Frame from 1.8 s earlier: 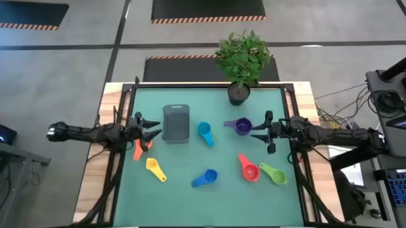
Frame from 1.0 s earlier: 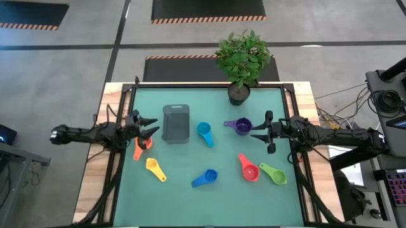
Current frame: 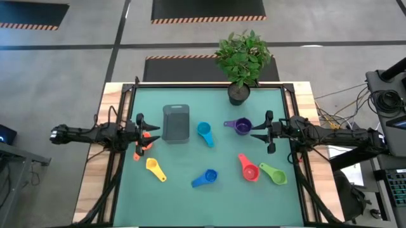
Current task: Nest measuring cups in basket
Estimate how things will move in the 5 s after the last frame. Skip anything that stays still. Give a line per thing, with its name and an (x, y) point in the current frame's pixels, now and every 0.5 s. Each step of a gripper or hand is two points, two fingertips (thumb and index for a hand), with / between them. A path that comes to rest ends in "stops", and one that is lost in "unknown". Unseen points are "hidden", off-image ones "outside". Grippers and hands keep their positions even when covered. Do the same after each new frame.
robot's left gripper: (160, 129)/(160, 136) (160, 129)/(160, 136) (159, 127)/(159, 134) (148, 118)/(145, 124) (145, 109)/(145, 115) (148, 107)/(148, 111) (145, 101)/(147, 107) (151, 105)/(154, 111) (157, 110)/(159, 117) (157, 115)/(158, 121) (158, 113)/(160, 120)
robot's right gripper: (250, 135)/(249, 130) (250, 135)/(249, 130) (250, 135)/(249, 130) (250, 133)/(250, 129) (249, 130)/(249, 126) (247, 125)/(247, 121) (245, 122)/(245, 117) (230, 126)/(230, 121) (216, 139)/(216, 134) (204, 143)/(204, 138) (184, 138)/(184, 135)

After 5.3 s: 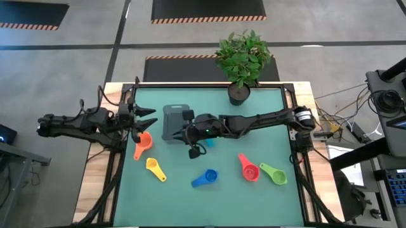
hand on the left: outside outside (38, 202)/(34, 212) (30, 208)/(26, 217) (21, 215)/(18, 221) (13, 221)/(10, 225) outside (11, 213)/(13, 216) (12, 209)/(20, 210) (8, 218)/(15, 219) outside
hand on the right: outside (7, 190)/(12, 191) (23, 137)/(28, 141) (24, 140)/(29, 144) (25, 142)/(31, 147) (25, 145)/(32, 149) (27, 153)/(34, 158) (25, 142)/(32, 147) (20, 138)/(28, 142) (21, 148)/(28, 152) (23, 155)/(30, 159)
robot's left gripper: (157, 111)/(158, 118) (152, 105)/(154, 112) (148, 101)/(150, 109) (151, 103)/(153, 111) (153, 104)/(155, 112) (150, 113)/(153, 119) (148, 132)/(151, 135) (144, 138)/(146, 140) (144, 142)/(150, 147) (145, 143)/(149, 148) (141, 126)/(141, 127)
robot's right gripper: (172, 136)/(172, 135) (154, 136)/(154, 136) (143, 144)/(143, 144) (145, 146)/(145, 146) (146, 147)/(146, 145) (164, 148)/(161, 143) (184, 153)/(183, 150) (199, 152)/(199, 151) (208, 148)/(208, 148) stops

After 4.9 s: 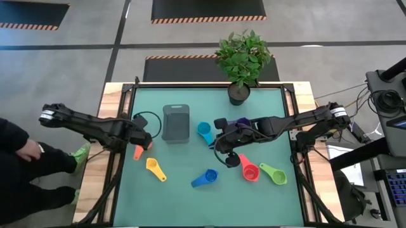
orange measuring cup: (143, 145) (143, 146) (143, 148) (139, 154) (134, 158) (135, 159) (142, 159) (153, 158) stops
yellow measuring cup: (155, 168) (155, 168) (155, 168) (155, 168) (155, 168) (156, 169) (160, 172) (165, 174) stops
hand on the left: outside (13, 220)/(19, 222) (27, 194)/(34, 197) outside outside outside outside outside outside outside outside
hand on the right: (23, 156)/(30, 161) (22, 149)/(30, 154) (25, 128)/(33, 132) outside outside outside outside outside outside outside outside
robot's left gripper: (142, 127)/(142, 128) (140, 128)/(140, 128) (144, 136)/(144, 136) (148, 143)/(148, 143) (151, 151)/(151, 151) (140, 156)/(140, 156) (153, 158)/(153, 158) (170, 155)/(170, 155) (166, 146)/(166, 146) (159, 136)/(159, 136) (157, 133)/(157, 133)
robot's right gripper: (210, 148)/(209, 147) (210, 148)/(210, 147) (210, 149)/(210, 149) (210, 150)/(210, 149) (210, 149)/(210, 149) (212, 151)/(212, 151) (213, 154)/(213, 153) (213, 156)/(213, 155) (190, 157)/(190, 156) (163, 158)/(163, 158) (157, 161)/(157, 159)

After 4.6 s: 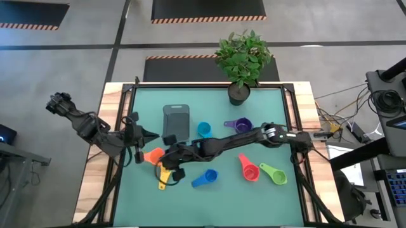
orange measuring cup: (155, 156) (154, 156) (154, 156) (155, 156) (155, 156) (161, 153) (187, 147) (221, 132) (240, 119) stops
robot's right gripper: (160, 158)/(160, 158) (157, 163)/(156, 161) (157, 165)/(156, 157) (158, 165)/(158, 160) (159, 165)/(159, 164) (166, 163)/(166, 163) (195, 156)/(195, 156) (228, 139)/(228, 139) (241, 129)/(241, 129) stops

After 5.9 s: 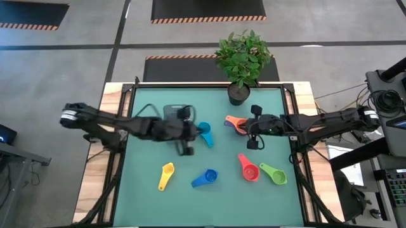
robot's left gripper: (206, 130)/(206, 130) (227, 118)/(227, 118) (234, 112)/(234, 112) (234, 112)/(234, 112) (233, 114)/(233, 114) (231, 116)/(231, 116) (231, 119)/(231, 119) (231, 119)/(231, 119) (230, 141)/(230, 141) (198, 158)/(198, 158) (177, 141)/(177, 141)

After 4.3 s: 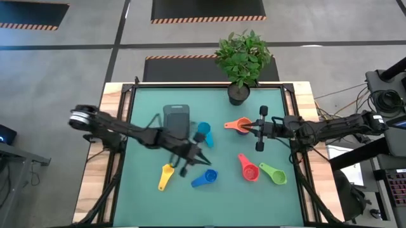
red measuring cup: (249, 169) (249, 169) (249, 169) (249, 169) (249, 169) (249, 169) (249, 169) (249, 169) (249, 168) (248, 166) (243, 147)
robot's left gripper: (211, 163)/(211, 163) (182, 147)/(182, 147) (172, 124)/(172, 124) (174, 131)/(174, 131) (181, 141)/(181, 141) (186, 147)/(186, 147) (185, 145)/(185, 145) (186, 142)/(186, 142) stops
robot's right gripper: (240, 126)/(240, 126) (241, 124)/(241, 124) (242, 117)/(242, 117) (241, 121)/(241, 121) (241, 136)/(241, 136) (240, 151)/(240, 151) (258, 168)/(258, 168) (257, 169)/(262, 166) (255, 169)/(259, 166) (256, 167)/(256, 167) (249, 145)/(249, 145)

